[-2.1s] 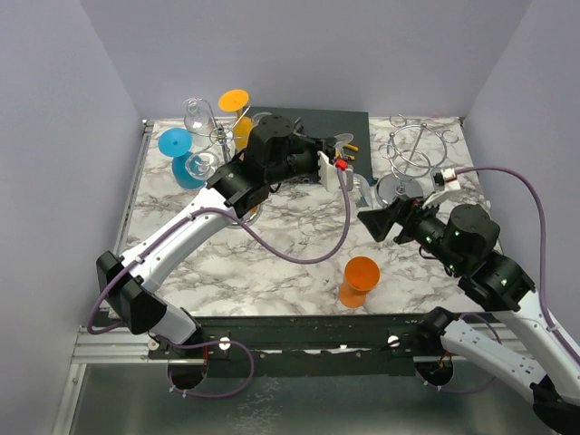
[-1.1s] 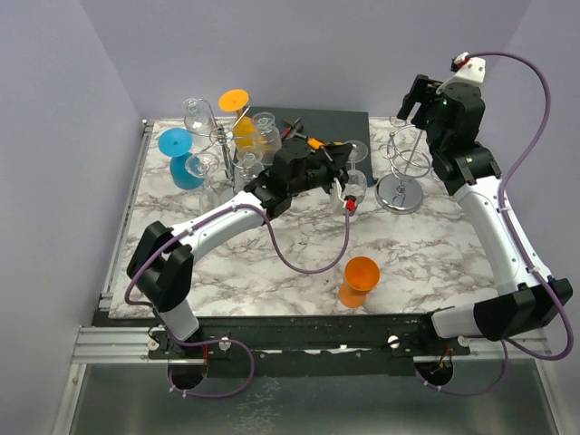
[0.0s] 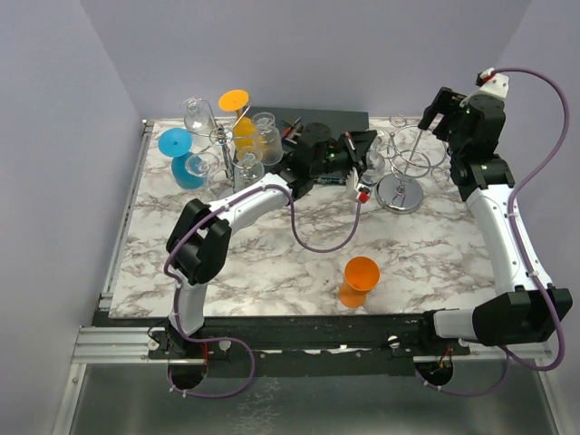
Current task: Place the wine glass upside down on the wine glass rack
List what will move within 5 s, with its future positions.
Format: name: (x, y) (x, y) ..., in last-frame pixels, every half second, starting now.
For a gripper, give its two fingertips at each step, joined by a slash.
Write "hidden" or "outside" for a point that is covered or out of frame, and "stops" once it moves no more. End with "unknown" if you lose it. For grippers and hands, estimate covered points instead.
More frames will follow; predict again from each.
clear wine glass: (373, 162) (379, 161) (378, 172) (380, 176) (384, 177) (386, 178) stops
robot's left gripper: (374, 135)/(374, 136) (379, 138)/(379, 139) (382, 147)/(381, 147) (377, 151)/(377, 152) (387, 146)/(386, 147) (389, 147)/(389, 148) (388, 145)/(388, 146) (389, 143)/(383, 149) (388, 131)/(371, 150) (363, 99)/(356, 130) (322, 82)/(341, 121)
robot's right gripper: (428, 109)/(460, 120) (428, 113)/(460, 124) (429, 114)/(460, 126) (429, 116)/(460, 127) (428, 117)/(458, 129) (426, 119)/(456, 130) (425, 118)/(456, 129) (425, 118)/(456, 129) (423, 119)/(455, 130) (421, 120)/(453, 130) (420, 129)/(439, 135)

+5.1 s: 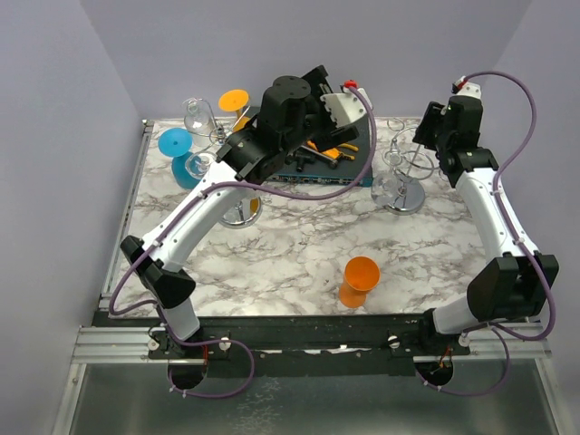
clear wine glass: (388, 181) (390, 180) (390, 180) (383, 185) (362, 188) (351, 190) stops
orange wine glass: (359, 281) (359, 281) (359, 281) (359, 281) (359, 281) (359, 281) (359, 281) (359, 281) (359, 281) (353, 267) (346, 249)
chrome ring glass rack: (410, 169) (411, 169) (411, 169) (405, 172) (388, 180) (380, 182) stops
robot's left gripper: (318, 86)/(338, 123) (298, 113)/(322, 147) (296, 117)/(320, 150) (296, 117)/(320, 149) (291, 114)/(317, 147) (289, 114)/(315, 148) (289, 122)/(315, 156) (284, 126)/(309, 159) (287, 124)/(312, 158) (291, 124)/(316, 158) (297, 129)/(322, 162)
robot's right gripper: (420, 130)/(437, 135) (423, 131)/(428, 132) (421, 136)/(424, 137) (415, 140)/(417, 141) (393, 151)/(395, 151) (385, 154)/(387, 154) (369, 151)/(395, 154) (392, 142)/(424, 147) (373, 235)/(393, 237) (368, 262)/(385, 265) (370, 274)/(371, 274)

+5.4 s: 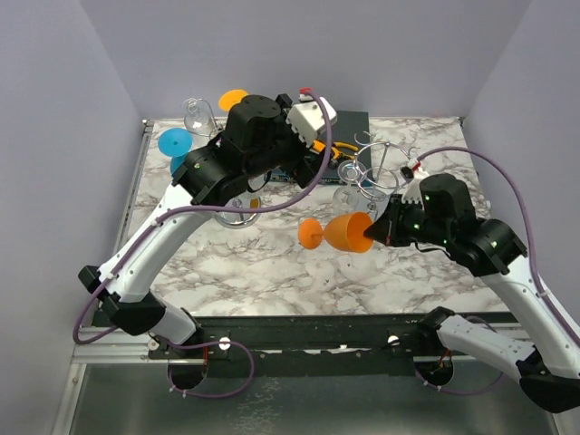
orange wine glass: (339, 233) (343, 186) (352, 164) (354, 170) (349, 174) (340, 176) (338, 178) (346, 167) (361, 145) (410, 95) (455, 119)
robot's left gripper: (298, 130)/(325, 163) (284, 120)/(314, 150) (286, 134)/(312, 164) (308, 151)/(309, 154) (314, 129)/(315, 130) (321, 137)/(321, 137) (325, 143)/(325, 143) (328, 136)/(329, 156) (295, 69)/(318, 118) (135, 65)/(186, 84) (130, 161)/(175, 167)
robot's right gripper: (366, 232)/(367, 232) (370, 190)/(370, 190) (381, 171)/(381, 171) (380, 177)/(380, 177) (359, 216)/(379, 198) (346, 219)/(365, 195) (330, 211)/(348, 184) (328, 214)/(342, 189) (338, 174)/(361, 157) (402, 112)/(431, 110) (443, 142)/(468, 148)

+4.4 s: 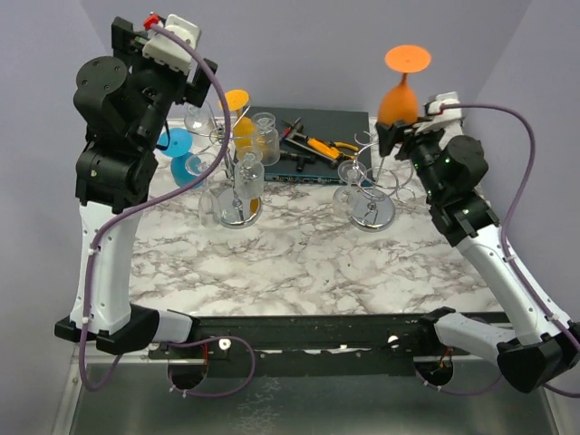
orange wine glass: (401, 91) (446, 115) (453, 138) (431, 158) (420, 164) (413, 167) (406, 168) (410, 170) stops
robot's left gripper: (148, 35)/(201, 60) (130, 149)/(176, 157) (135, 180)/(178, 184) (156, 193)/(197, 200) (169, 200)/(207, 207) (171, 200)/(209, 207) (172, 201)/(210, 208) (181, 214)/(216, 221) (192, 222)/(223, 229) (194, 220)/(225, 224) (197, 226)/(227, 228)
robot's right gripper: (379, 122)/(408, 116) (446, 132)/(472, 138) (433, 167)/(457, 173) (414, 183)/(436, 185) (406, 183)/(427, 182) (398, 190)/(418, 187) (389, 197)/(417, 192) (403, 199)/(434, 199) (423, 204)/(452, 217) (434, 205)/(460, 222) (430, 207)/(458, 222)

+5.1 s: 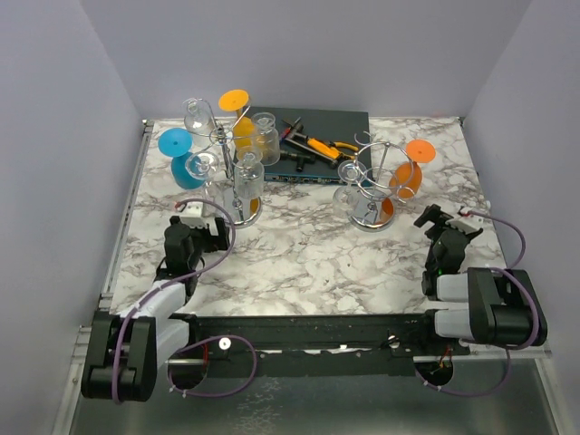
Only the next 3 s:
robot's left gripper: (198, 226)/(227, 227) (191, 213)/(220, 212) (190, 207)/(220, 207) (191, 210)/(220, 211) (191, 202)/(220, 203) (187, 202)/(216, 199) (187, 203)/(216, 200)
robot's right gripper: (430, 206)/(458, 220) (428, 200)/(456, 213) (427, 202)/(456, 215) (410, 213)/(440, 219) (413, 195)/(442, 201) stops

